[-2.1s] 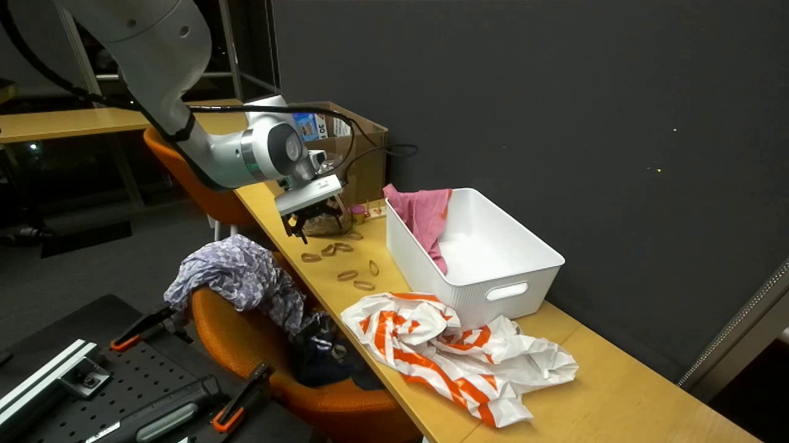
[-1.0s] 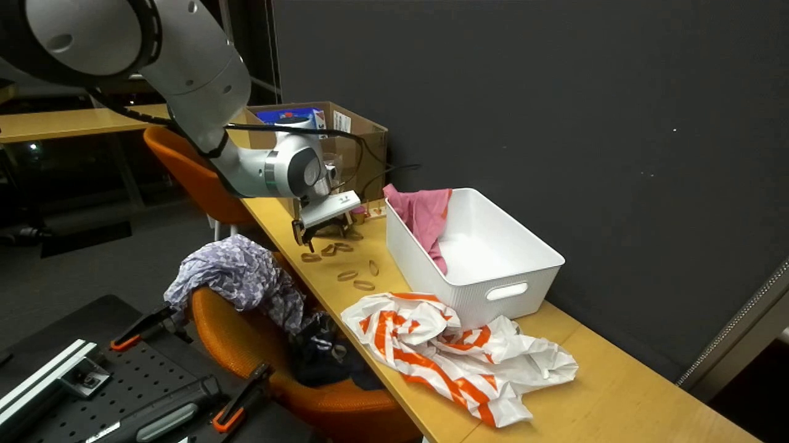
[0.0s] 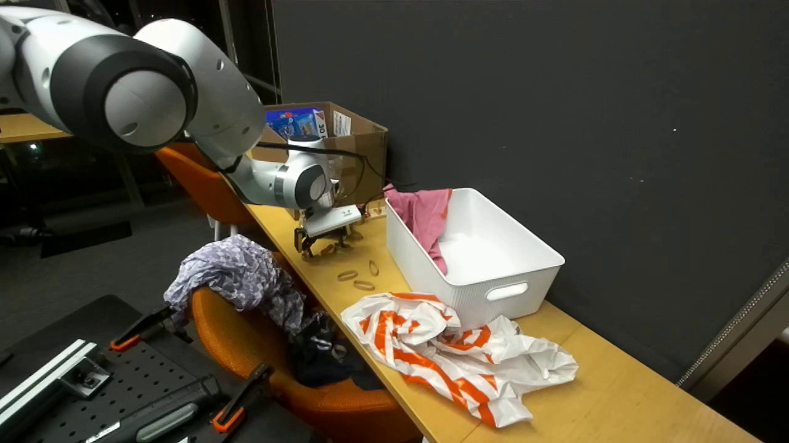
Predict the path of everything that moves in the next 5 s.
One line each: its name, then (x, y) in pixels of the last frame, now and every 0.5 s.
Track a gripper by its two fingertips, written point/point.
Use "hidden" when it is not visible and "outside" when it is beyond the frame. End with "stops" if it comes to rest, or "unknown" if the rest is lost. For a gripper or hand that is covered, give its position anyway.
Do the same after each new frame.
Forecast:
tan rubber band: (329, 250) (329, 250) (330, 250) (330, 249) (326, 252) (320, 255) (317, 255) (319, 250) (322, 244) (329, 215) (330, 158)
tan rubber band: (343, 247) (341, 247) (337, 250) (335, 249) (323, 249) (318, 254) (316, 255) (319, 249) (323, 241) (330, 213) (332, 155)
gripper: (340, 246)/(313, 257) (338, 249)/(321, 255) (334, 251)/(332, 251) (332, 251)/(331, 251) (319, 249)/(318, 249) (319, 257)/(307, 260) (315, 258)/(308, 260) (315, 257)/(314, 257) (323, 244)/(322, 244) (333, 214)/(332, 214) (334, 155)/(333, 155)

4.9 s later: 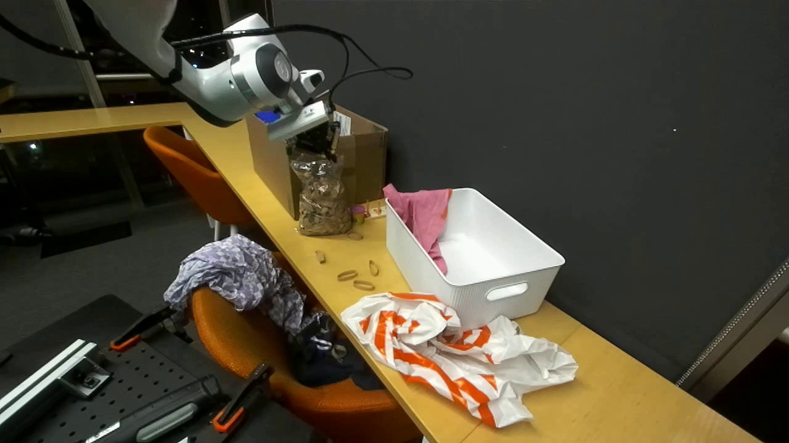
tan rubber band: (332, 160) (324, 148) (323, 160) (322, 180) hidden hidden hidden hidden hidden hidden hidden
tan rubber band: (333, 158) (325, 146) (325, 158) (325, 176) hidden hidden hidden hidden hidden hidden hidden
gripper: (335, 160)/(334, 161) (326, 143)/(325, 143) (330, 150)/(321, 155) (333, 144)/(309, 154) (336, 162)/(306, 169) (369, 229)/(338, 224) (358, 262)/(330, 250) (365, 272)/(338, 260) (367, 276)/(342, 263) (368, 282)/(343, 268) (369, 290)/(352, 279)

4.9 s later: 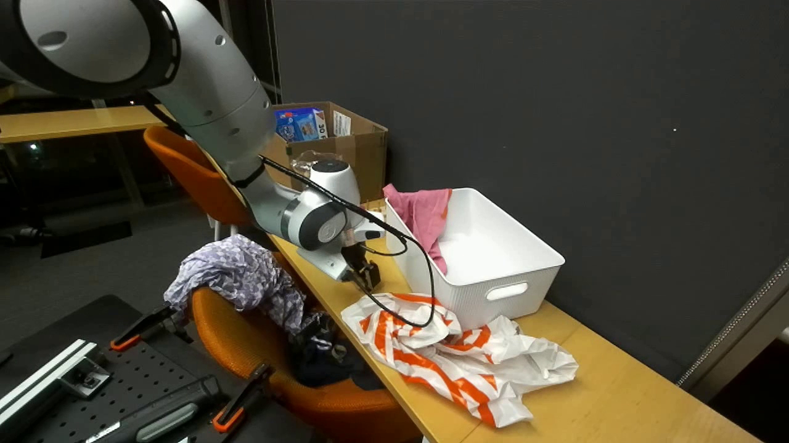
tan rubber band: (364, 285) (363, 284) (354, 277) (347, 271) (345, 269) (344, 269) (342, 267) (327, 252) (317, 255) stops
tan rubber band: (348, 274) (348, 274) (348, 274) (348, 274) (349, 273) (347, 272) (344, 267) (330, 252) (318, 255) stops
gripper: (369, 290)/(348, 277) (367, 287)/(360, 282) (356, 277)/(354, 276) (353, 270)/(344, 265) (358, 271)/(337, 260) (354, 272)/(344, 267) (347, 267)/(347, 266) (334, 250)/(333, 249) (319, 251)/(314, 249) (328, 256)/(310, 249) (330, 262)/(310, 254)

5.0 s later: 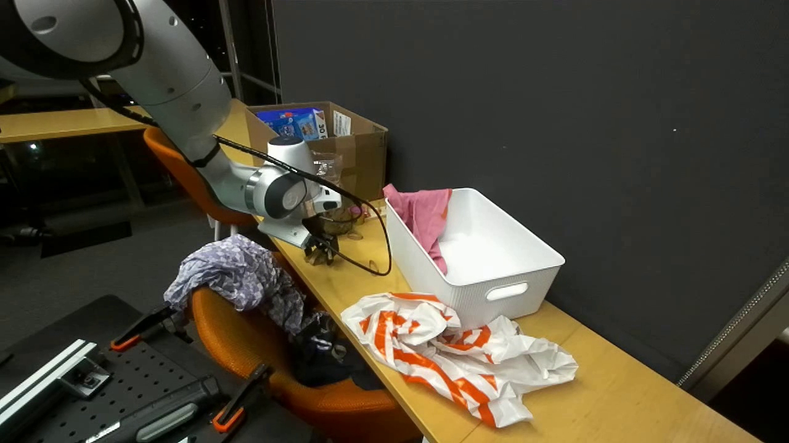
tan rubber band: (320, 256) (320, 257) (321, 251) (325, 217) (327, 179) (327, 155) (322, 148) (319, 146) (321, 154) (323, 169) hidden
tan rubber band: (316, 257) (317, 257) (320, 251) (324, 217) (326, 179) (326, 155) (320, 148) (317, 147) (319, 155) (320, 170) hidden
tan rubber band: (318, 258) (319, 258) (321, 252) (325, 218) (327, 180) (327, 156) (322, 150) (319, 148) (320, 155) (322, 170) hidden
gripper: (330, 262)/(310, 254) (324, 260)/(318, 258) (323, 254)/(322, 254) (328, 223)/(328, 223) (329, 175)/(329, 175) (330, 153)/(330, 153) (326, 152)/(326, 153) (321, 139)/(320, 139) (326, 151)/(324, 152) (334, 150)/(318, 155) (337, 133)/(313, 140)

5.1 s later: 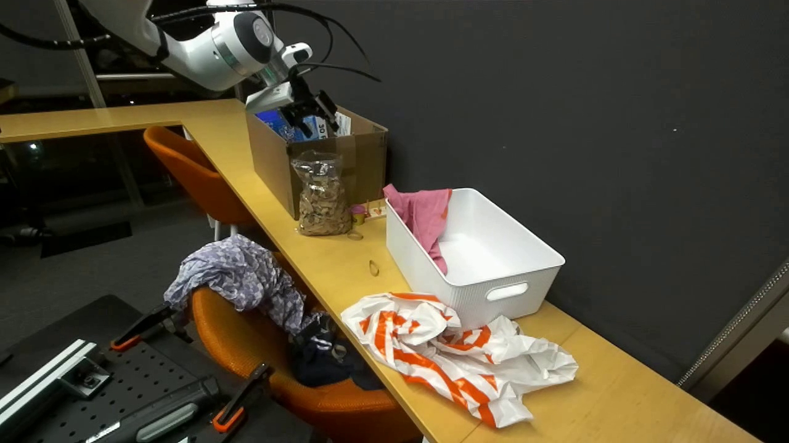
tan rubber band: (374, 267) (374, 267) (374, 267) (374, 267) (374, 267) (374, 267) (374, 267) (373, 267) (372, 265) (368, 233) (363, 226)
gripper: (336, 129)/(312, 135) (339, 140)/(313, 144) (371, 211)/(342, 206) (375, 254)/(347, 247) (379, 254)/(352, 248) (382, 263)/(356, 258) (384, 271)/(359, 266) (379, 268)/(368, 266) (373, 263)/(373, 263) (369, 234)/(368, 234) (365, 224)/(364, 224)

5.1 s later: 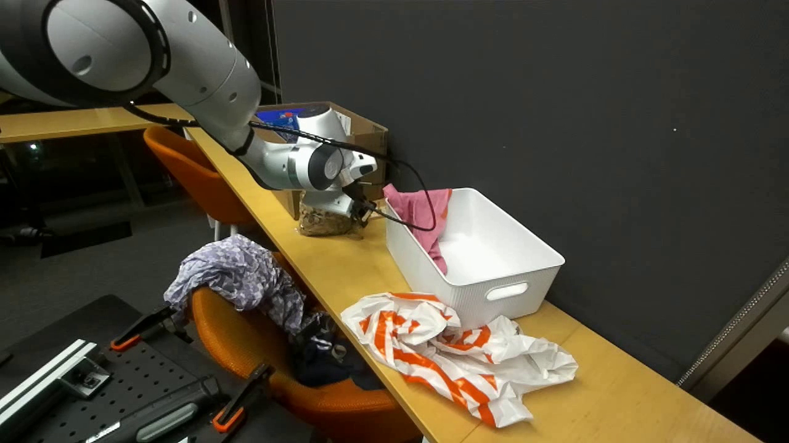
tan rubber band: (362, 225) (357, 228) (356, 234) (359, 238) (360, 239) (360, 238) (359, 228) (357, 206) (338, 168) (297, 138) (311, 145)
tan rubber band: (354, 235) (354, 235) (354, 235) (354, 235) (354, 235) (355, 235) (357, 227) (356, 205) (337, 166) (297, 137) (310, 144)
gripper: (364, 225)/(364, 225) (359, 229)/(359, 229) (358, 232)/(355, 231) (367, 234)/(349, 231) (371, 235)/(347, 232) (366, 236)/(354, 234) (363, 234)/(362, 234) (363, 212)/(362, 212) (341, 166)/(341, 166) (300, 133)/(300, 133) (314, 140)/(313, 140)

